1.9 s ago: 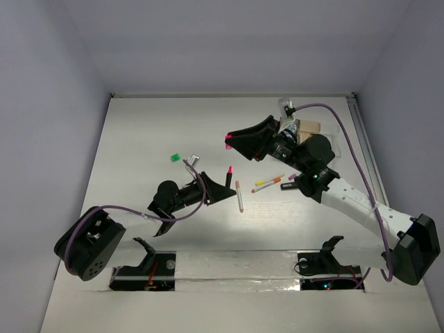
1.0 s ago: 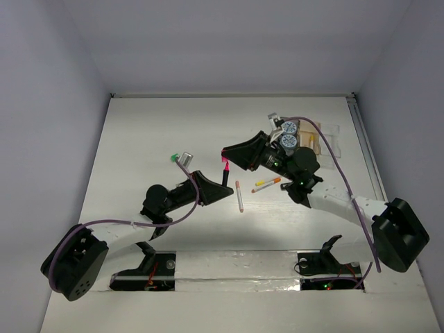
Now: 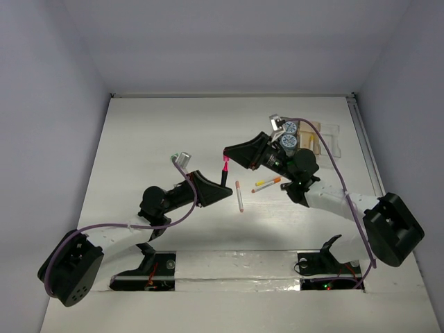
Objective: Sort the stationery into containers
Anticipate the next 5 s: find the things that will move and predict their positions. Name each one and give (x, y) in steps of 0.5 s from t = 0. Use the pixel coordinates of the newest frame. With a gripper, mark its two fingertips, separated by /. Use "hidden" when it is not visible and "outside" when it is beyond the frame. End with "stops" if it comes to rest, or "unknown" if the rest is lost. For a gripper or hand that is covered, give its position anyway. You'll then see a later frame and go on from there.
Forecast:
black highlighter with pink tip: (224, 176) (225, 175) (225, 174) (225, 175) (227, 177) (229, 181) (226, 182) (223, 181) (222, 174) (222, 166) (211, 157)
pink highlighter cap: (226, 155) (226, 158) (226, 161) (225, 164) (228, 167) (231, 170) (228, 171) (226, 170) (228, 163) (232, 159) (187, 209)
robot's left gripper: (232, 190)/(231, 191) (231, 189)/(231, 190) (233, 187)/(233, 188) (235, 189)/(235, 190) (233, 191)/(233, 193) (235, 195)/(235, 197) (231, 200)/(231, 202) (228, 193)/(228, 195) (226, 181)/(226, 183) (224, 171)/(224, 173) (223, 153)/(223, 153)
robot's right gripper: (224, 149)/(225, 147) (225, 153)/(225, 151) (225, 157)/(224, 156) (222, 160)/(222, 159) (229, 164)/(229, 162) (229, 169)/(230, 166) (225, 175)/(226, 172) (222, 170)/(224, 167) (224, 162)/(227, 160) (230, 160)/(233, 159) (220, 201)/(220, 201)

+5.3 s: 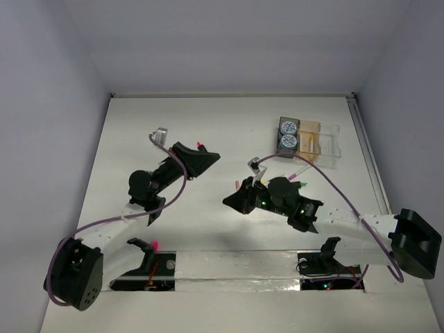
black highlighter with pink tip: (204, 151) (202, 149) (203, 151) hidden hidden hidden hidden (223, 159) stops
pink highlighter cap: (154, 245) (144, 239) (142, 238) (142, 238) hidden hidden hidden (142, 238) stops
robot's left gripper: (219, 154)/(219, 155) (204, 146)/(205, 147) (203, 143)/(208, 141) (201, 148)/(211, 145) (200, 151)/(207, 149) (201, 153)/(206, 151) (214, 159)/(219, 159) (223, 164)/(227, 165) (222, 165)/(227, 167) (225, 170)/(231, 174) (229, 171)/(233, 174)
robot's right gripper: (222, 200)/(222, 200) (217, 199)/(217, 198) (225, 188)/(226, 188) (234, 199)/(235, 198) (234, 203)/(235, 202) (234, 198)/(241, 194) (228, 164)/(241, 162) (219, 160)/(231, 158) (223, 158)/(224, 158) (229, 150)/(230, 150) (225, 155)/(226, 155)

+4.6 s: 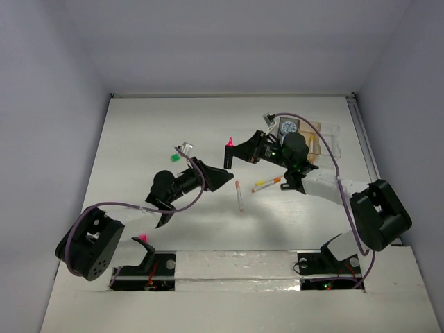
black highlighter with pink tip: (228, 154) (225, 158) (222, 162) (192, 152) (162, 141) (161, 140) (162, 140) (161, 140) (160, 140) (155, 140) (149, 139)
robot's left gripper: (227, 171)/(233, 174) (229, 171)/(232, 174) (229, 172)/(230, 173) (198, 152)/(200, 152) (169, 147)/(172, 146) (170, 148)/(173, 148) (169, 148)/(172, 147) (168, 147)/(172, 147) (168, 148)/(172, 148) (157, 142)/(160, 143) (158, 144)/(161, 144)
robot's right gripper: (227, 150)/(228, 150) (223, 158)/(224, 158) (219, 161)/(220, 161) (219, 160)/(222, 159) (179, 196)/(179, 195) (158, 228)/(159, 218) (146, 239)/(146, 228) (145, 238)/(145, 227) (145, 241)/(143, 232) (138, 240)/(136, 232) (139, 249)/(139, 243)

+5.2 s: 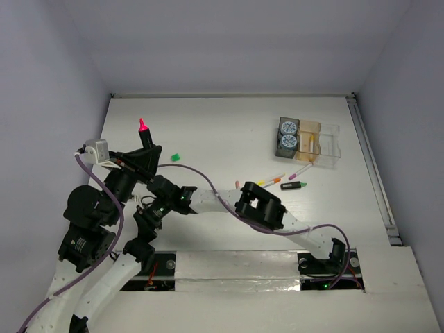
black highlighter with pink tip: (146, 139) (149, 137) (151, 137) (148, 138) (140, 136) (118, 129) (90, 136) (93, 142) (98, 145) stops
pink highlighter cap: hidden (142, 237) (143, 238) (132, 225) (127, 219) (127, 219) (126, 219) (126, 219) (126, 219) (126, 219) hidden
robot's left gripper: (158, 144)/(162, 145) (160, 143)/(163, 144) (162, 143)/(165, 143) (160, 144)/(164, 144) (160, 144)/(163, 145) (147, 122)/(151, 121) (105, 142)/(108, 140) (112, 143)/(115, 141) (113, 150)/(116, 148) stops
robot's right gripper: (139, 246)/(141, 238) (167, 215)/(175, 208) (137, 238)/(141, 231) (134, 245)/(140, 238) (166, 207)/(180, 199) (142, 213)/(146, 206) (126, 230)/(131, 223) (126, 237)/(132, 239) (132, 217)/(140, 223) (134, 210)/(143, 209) (127, 225)/(138, 212)

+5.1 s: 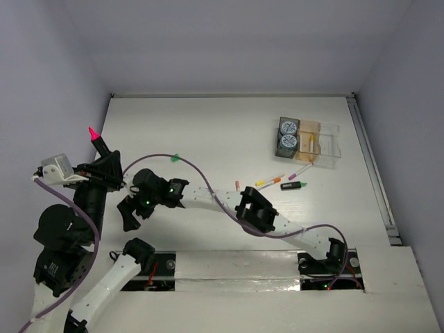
black highlighter with pink tip: (101, 146) (99, 156) (137, 157) (185, 177) (195, 184) (197, 188) stops
pink highlighter cap: hidden (126, 219) (126, 219) hidden hidden hidden (126, 219) (126, 219) (126, 219) (128, 220) (137, 216)
robot's left gripper: (115, 150)/(119, 149) (110, 159)/(114, 158) (147, 160)/(150, 159) (188, 186)/(191, 185) (196, 192)/(202, 189) (176, 187)/(190, 180) (137, 193)/(150, 184) (118, 216)/(133, 204) (118, 221)/(130, 211) (124, 219)/(126, 218) (134, 214)/(136, 213)
robot's right gripper: (125, 229)/(137, 215) (130, 227)/(138, 216) (160, 209)/(172, 195) (205, 183)/(219, 174) (221, 194)/(234, 185) (226, 196)/(240, 187) (234, 196)/(247, 186) (239, 194)/(253, 185) stops

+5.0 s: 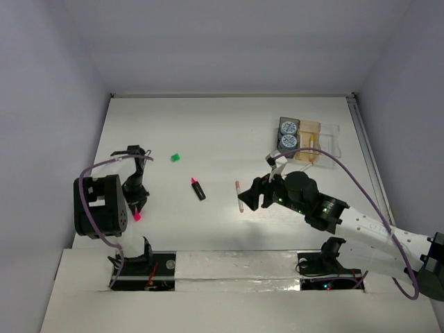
black highlighter with pink tip: (198, 189) (198, 189) (198, 189) (198, 189) (198, 189) (198, 189) (198, 189) (197, 187) (194, 175) (192, 162) (192, 166)
pink highlighter cap: (137, 216) (189, 161) (211, 165) (213, 175) stops
robot's left gripper: (136, 213)/(139, 212) (189, 157)/(191, 156) (213, 162)/(215, 161) (210, 176)/(218, 175) (203, 147)/(215, 144) (170, 169)/(182, 166) (164, 171)/(172, 169) (166, 175)/(174, 173) (179, 186)/(185, 184) (190, 183)/(197, 180) (195, 177)/(200, 176)
robot's right gripper: (238, 194)/(251, 186) (238, 194)/(250, 186) (240, 191)/(253, 183) (240, 191)/(254, 184) (236, 189)/(238, 189) (197, 180)/(210, 174) (194, 188)/(206, 180) (194, 184)/(198, 182) (186, 158)/(191, 156) (187, 156)/(193, 154) (186, 163)/(191, 161)

